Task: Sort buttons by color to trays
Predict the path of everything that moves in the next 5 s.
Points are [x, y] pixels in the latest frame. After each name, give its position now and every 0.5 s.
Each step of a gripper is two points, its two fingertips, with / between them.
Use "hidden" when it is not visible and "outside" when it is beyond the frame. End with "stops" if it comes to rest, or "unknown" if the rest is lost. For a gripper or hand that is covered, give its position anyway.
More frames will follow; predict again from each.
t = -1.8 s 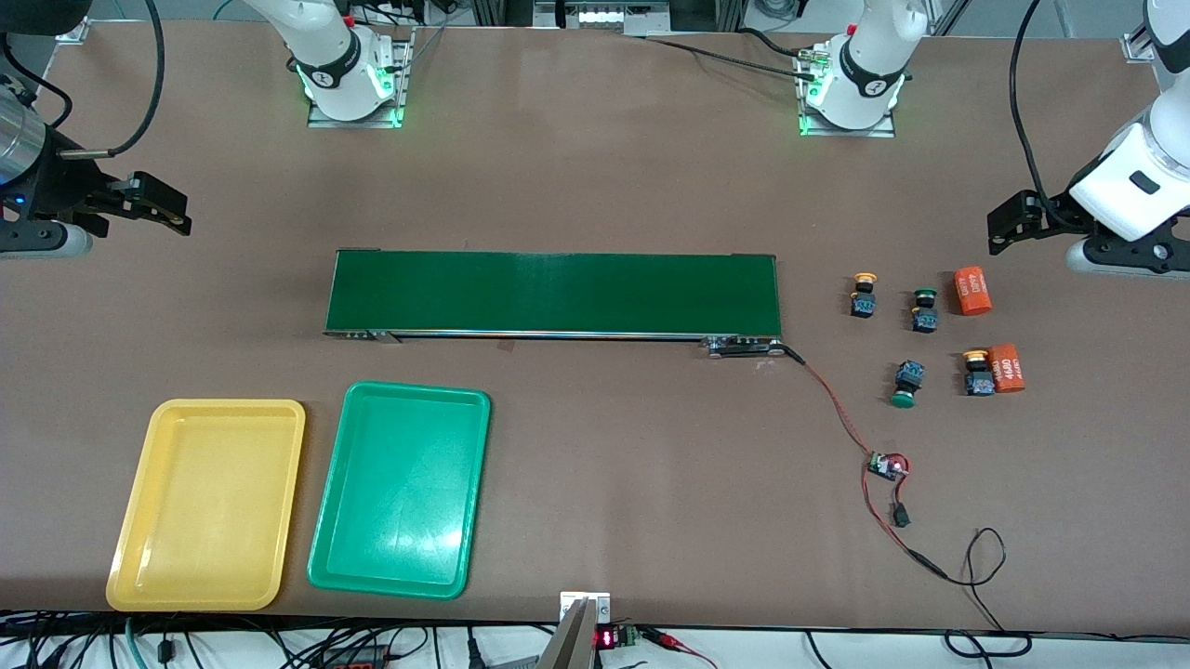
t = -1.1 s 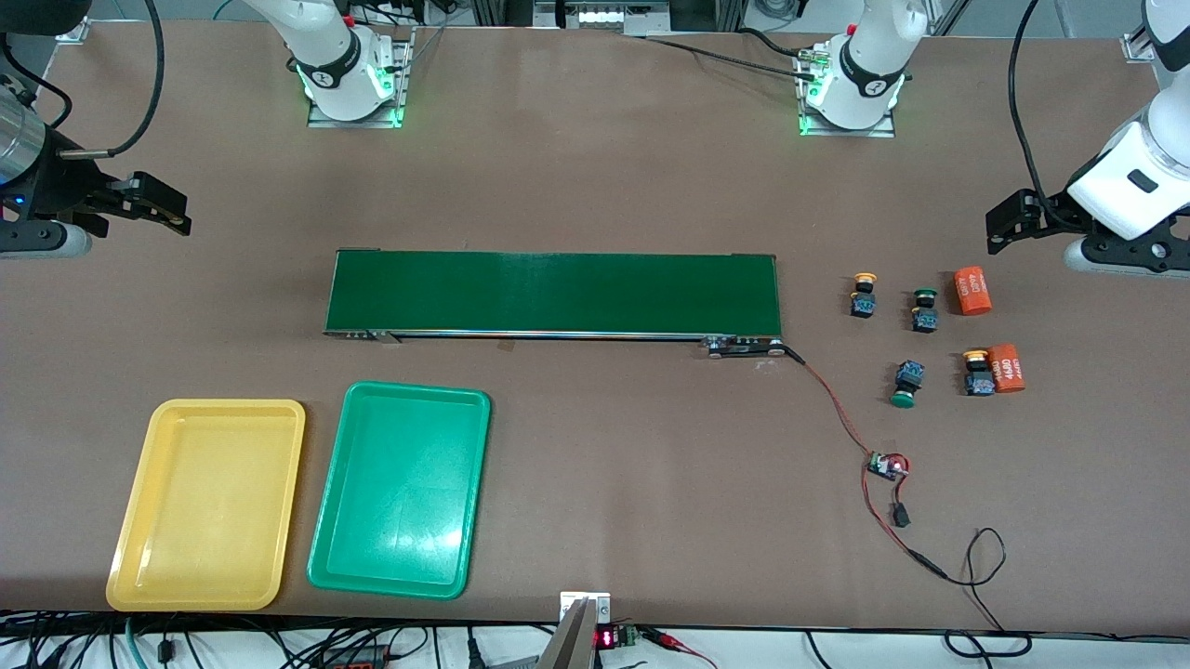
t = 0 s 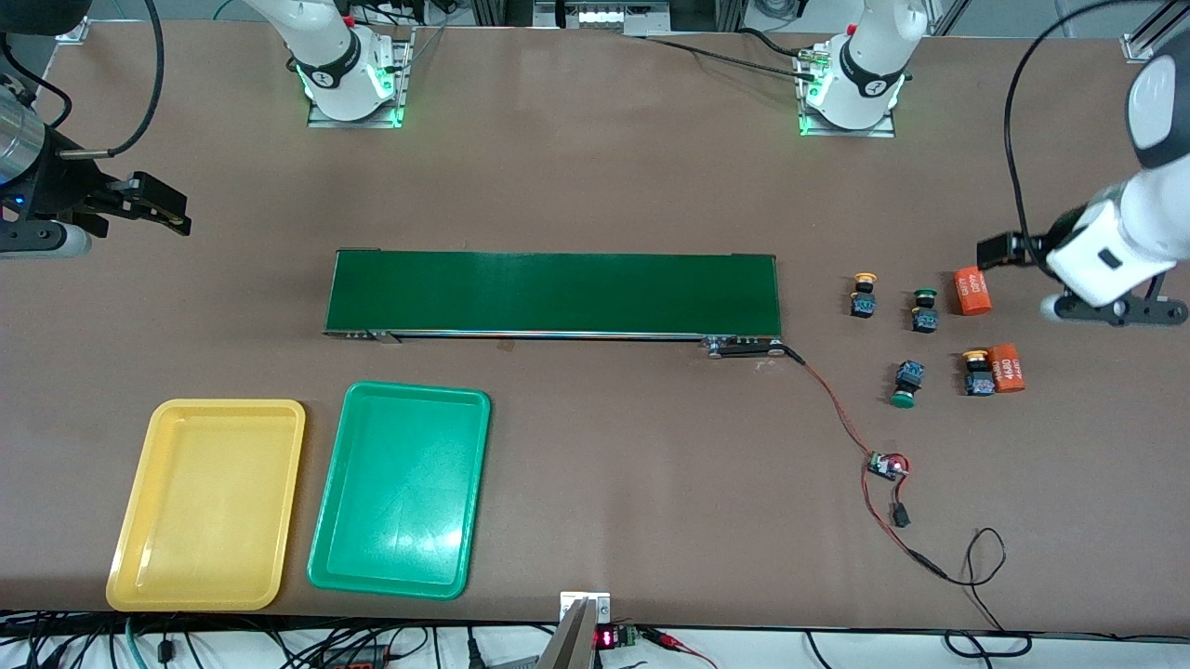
orange cylinder: [1006, 368] [1006, 368] [1006, 368] [1006, 368] [1014, 369] [1015, 369] [1023, 366] [998, 346] [873, 315] hidden hidden
robot's left gripper: [981, 265]/[1050, 269] [942, 355]/[1003, 360] [993, 373]/[1050, 377] [995, 380]/[1045, 380] [999, 372]/[1040, 371] [994, 366]/[1023, 366] [1007, 368]/[1033, 369] [982, 333]/[1009, 341] [874, 300]/[895, 319] [797, 283]/[806, 309] [769, 278]/[770, 306]

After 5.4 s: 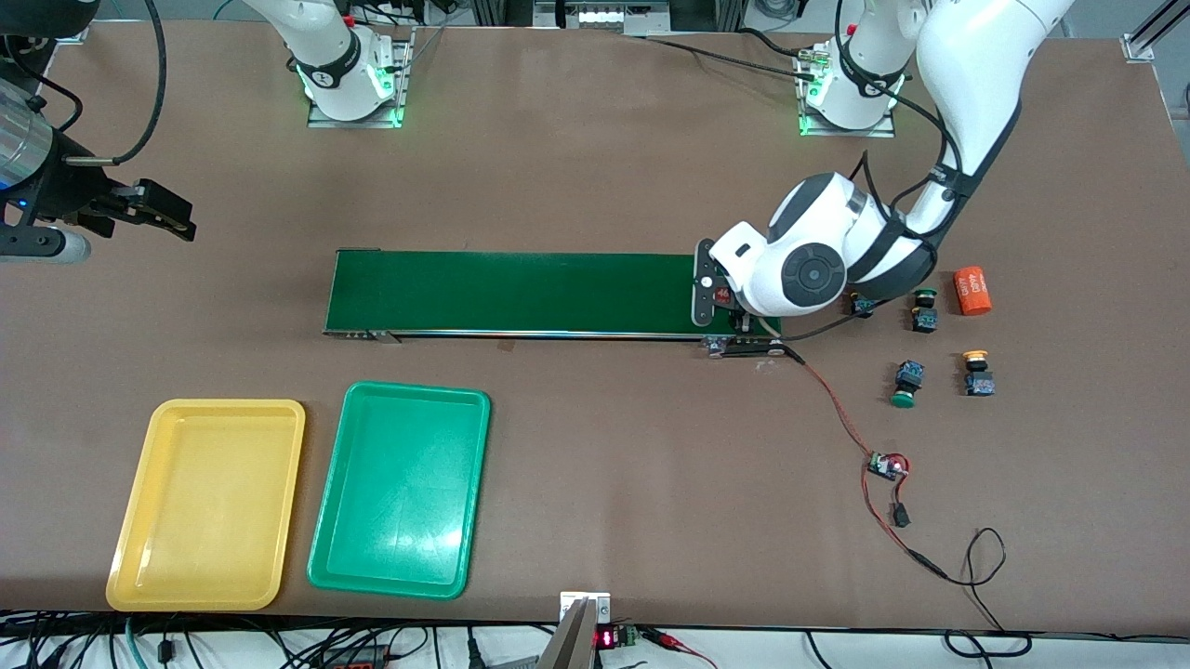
orange cylinder: [731, 294] [726, 290] [719, 287] [714, 286] [703, 294] [692, 294] [681, 292] [670, 290] [658, 290] [647, 290] [636, 290]
robot's left gripper: [731, 278]/[729, 305] [733, 277]/[731, 303] [733, 271]/[728, 314] [770, 260]/[776, 314] [834, 286]/[871, 333] [869, 317]/[924, 342] [913, 358]/[967, 369] [902, 372]/[953, 382] [890, 368]/[927, 379] [903, 375]/[924, 381] [910, 381]/[931, 388]

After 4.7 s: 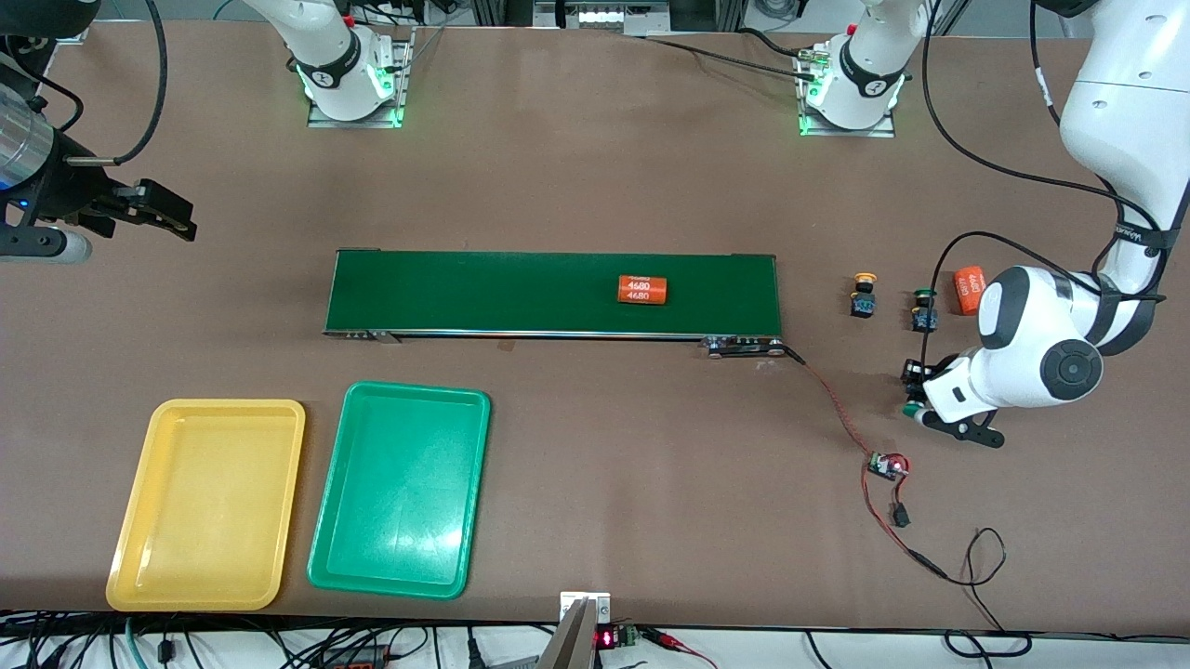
orange cylinder: [642, 290] [631, 290] [619, 290] [608, 290] [596, 290] [585, 290] [574, 289] [562, 288] [549, 288] [538, 288] [527, 288]
green push button: [917, 392] [921, 395] [921, 393] [915, 382] [889, 356] [799, 309] [729, 289] [703, 286] [696, 286] [685, 286] [674, 286]
robot's left gripper: [906, 378]/[927, 384] [909, 382]/[930, 389] [913, 379]/[935, 386] [914, 379]/[936, 387] [891, 340]/[913, 350] [806, 288]/[828, 294] [710, 266]/[731, 269] [699, 274]/[734, 276] [773, 301]/[827, 298] [873, 326]/[929, 328] [943, 323]/[998, 335]

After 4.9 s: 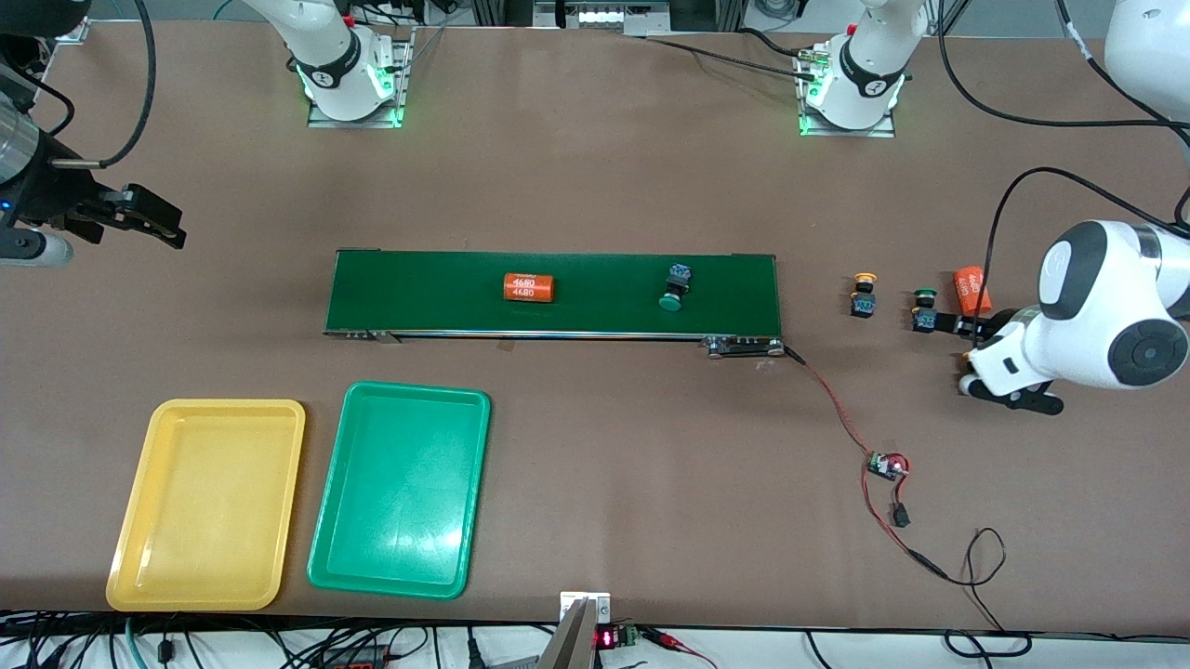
orange cylinder: [528, 288] [517, 288] [505, 287] [493, 286] [484, 286] [473, 286] [462, 286] [451, 286] [439, 286] [429, 286] [417, 286]
green push button: [675, 286] [664, 286] [652, 286] [640, 286] [629, 286] [618, 286] [607, 286] [596, 286] [585, 286] [574, 286] [563, 286]
green push button: [924, 310] [924, 310] [924, 310] [924, 310] [881, 302] [756, 287] [736, 294] [729, 295] [719, 295] [708, 295] [696, 295]
robot's left gripper: [939, 323]/[994, 335] [907, 309]/[956, 320] [901, 306]/[946, 318] [914, 315]/[935, 321] [873, 304]/[895, 311] [746, 291]/[769, 296] [724, 296]/[751, 302] [757, 302]/[809, 310] [921, 323]/[973, 325] [971, 301]/[1024, 305] [949, 298]/[996, 302]
robot's right gripper: [103, 237]/[178, 242] [109, 244]/[184, 249] [110, 247]/[186, 253] [118, 248]/[193, 253] [116, 248]/[192, 253] [122, 251]/[197, 256] [152, 254]/[222, 258] [167, 245]/[234, 250] [177, 223]/[242, 227] stops

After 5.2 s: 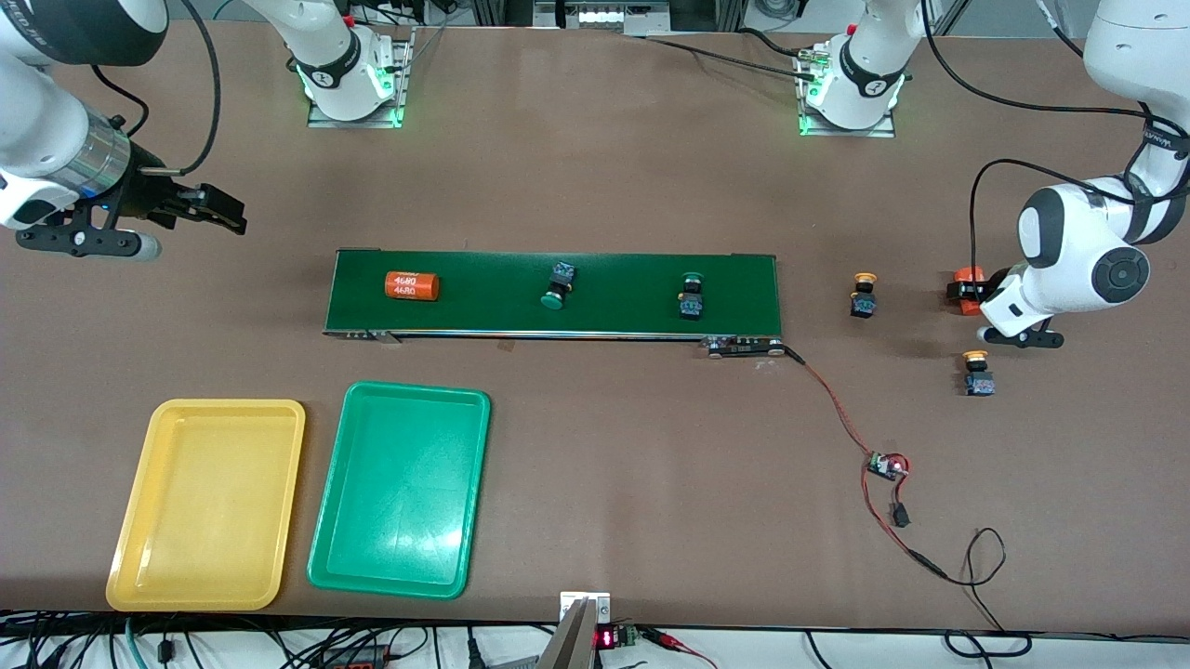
orange cylinder: [411, 286] [400, 284] [389, 284] [380, 284] [370, 284] [360, 284] [350, 284] [340, 284] [329, 284] [290, 286] [281, 286]
green push button: [558, 286] [547, 284] [536, 284] [527, 284] [516, 284] [506, 284] [495, 284] [485, 284] [474, 284] [465, 284] [455, 287]
green push button: [690, 295] [681, 295] [670, 295] [661, 295] [650, 295] [640, 295] [629, 295] [620, 295] [610, 295] [599, 295] [588, 295]
orange cylinder: [971, 290] [961, 285] [888, 277] [806, 288] [775, 291] [744, 294] [718, 294] [708, 291] [697, 287] [686, 286] [677, 286]
robot's left gripper: [950, 295]/[989, 298] [953, 288]/[978, 292] [862, 275]/[886, 288] [796, 272]/[811, 296] [750, 280]/[756, 305] [734, 276]/[738, 311] [747, 266]/[756, 315] [787, 275]/[820, 318] [842, 295]/[891, 322] [860, 290]/[908, 301] [841, 292]/[887, 298]
robot's right gripper: [174, 223]/[239, 229] [223, 232]/[286, 239] [324, 248]/[382, 255] [373, 250]/[428, 257] [390, 256]/[443, 267] [404, 260]/[455, 274] [405, 262]/[456, 274] [413, 267]/[462, 280] [425, 280]/[473, 292] [430, 284]/[477, 295] [434, 289]/[480, 299]

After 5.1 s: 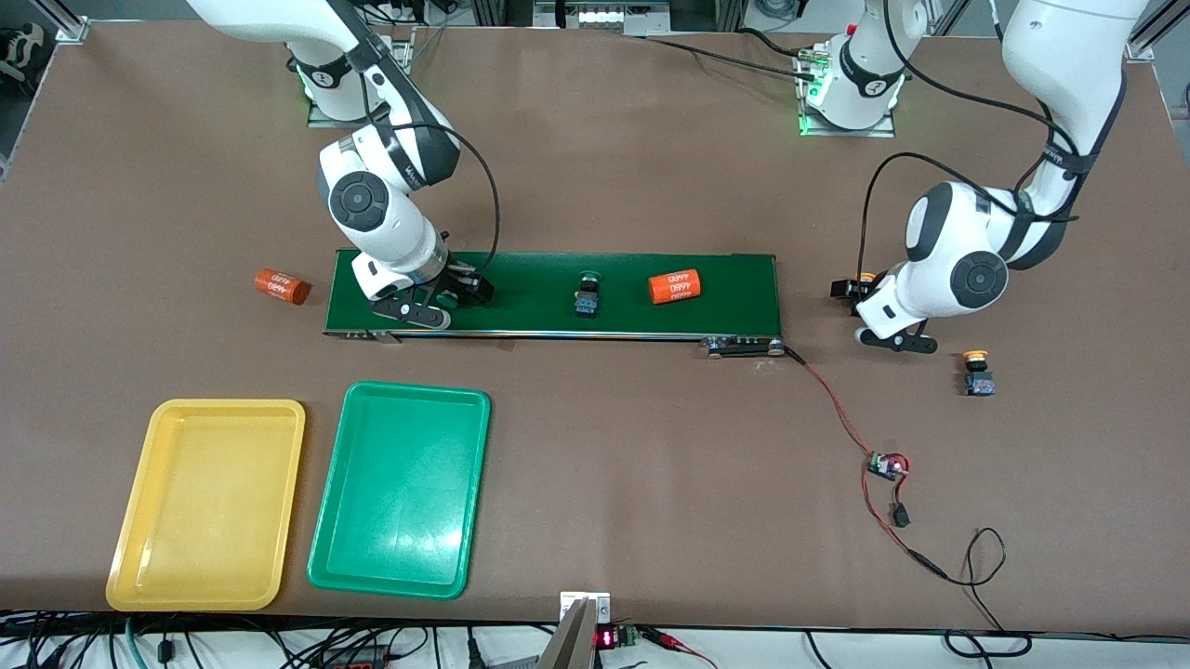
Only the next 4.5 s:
green push button: [454, 288] [440, 305] [426, 321] [410, 380] [395, 439] [392, 454] stops
green push button: [586, 295] [576, 295] [565, 294] [556, 294] [546, 294] [536, 294] [525, 294] [514, 294] [504, 294] [492, 294]
orange cylinder: [675, 286] [664, 286] [653, 286] [643, 286] [634, 286] [624, 286] [613, 286] [603, 284] [592, 284] [580, 284]
yellow push button: [863, 295] [865, 295] [866, 295] [811, 291] [756, 287] [737, 296] [726, 297] [715, 297] [705, 297] [693, 297]
robot's left gripper: [838, 295]/[884, 301] [837, 300]/[868, 304] [850, 301]/[870, 304] [799, 294]/[821, 298] [740, 295]/[761, 297] [724, 301]/[757, 305] [776, 305]/[826, 305] [911, 337]/[964, 327] [952, 365]/[1008, 370] [959, 378]/[1009, 379]
robot's right gripper: [435, 290]/[480, 301] [446, 299]/[467, 304] [418, 332]/[435, 335] [359, 405]/[378, 407] [378, 457]/[395, 456] [371, 467]/[404, 466] [366, 444]/[420, 440] [328, 342]/[388, 340] [374, 269]/[431, 270] [399, 262]/[453, 264]

